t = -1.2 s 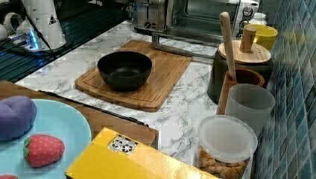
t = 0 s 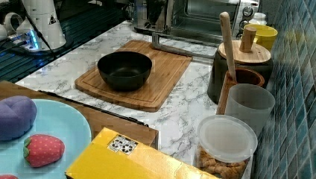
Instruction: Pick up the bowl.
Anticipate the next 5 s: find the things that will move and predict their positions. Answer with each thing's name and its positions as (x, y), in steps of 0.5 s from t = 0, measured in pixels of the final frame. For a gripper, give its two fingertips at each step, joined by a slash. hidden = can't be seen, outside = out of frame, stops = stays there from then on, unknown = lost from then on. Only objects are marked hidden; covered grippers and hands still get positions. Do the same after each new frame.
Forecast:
black bowl: (124, 71) (124, 71) (124, 71) (124, 71) (124, 71) (124, 71) (125, 70) (128, 69) (130, 68) (154, 41) (178, 15)
black robot gripper: (135, 26)/(153, 25) (118, 38)/(136, 36) (101, 49)/(120, 47) (92, 59)/(111, 56) (89, 67)/(108, 64) (91, 70)/(110, 66) (94, 72)/(111, 68) (98, 72)/(108, 69) (103, 72)/(105, 71) outside outside

